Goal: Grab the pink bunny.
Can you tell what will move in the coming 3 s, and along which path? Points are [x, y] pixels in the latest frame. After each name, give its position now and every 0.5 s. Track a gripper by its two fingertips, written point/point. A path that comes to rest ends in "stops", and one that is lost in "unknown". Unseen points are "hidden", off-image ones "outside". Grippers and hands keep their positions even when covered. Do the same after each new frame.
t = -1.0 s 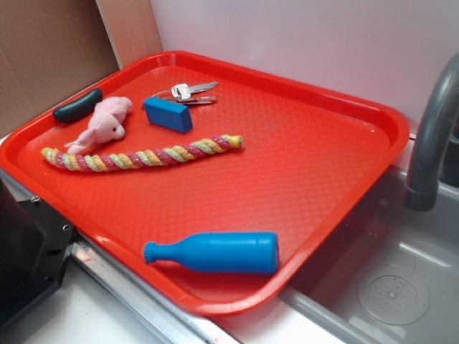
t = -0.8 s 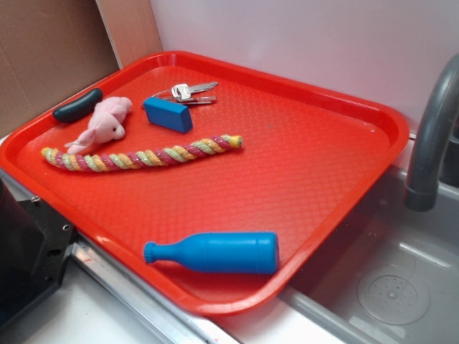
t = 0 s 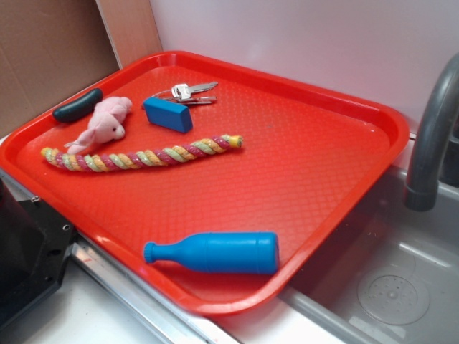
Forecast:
pink plush bunny: [103, 124] [103, 124] [103, 124] [103, 124] [103, 125] [94, 96] [66, 56]
robot's right gripper: outside [20, 24]/[76, 13] [54, 70]/[103, 63] [97, 116]/[141, 117] [106, 122]/[140, 123] [104, 100]/[134, 100] [93, 51]/[126, 51]

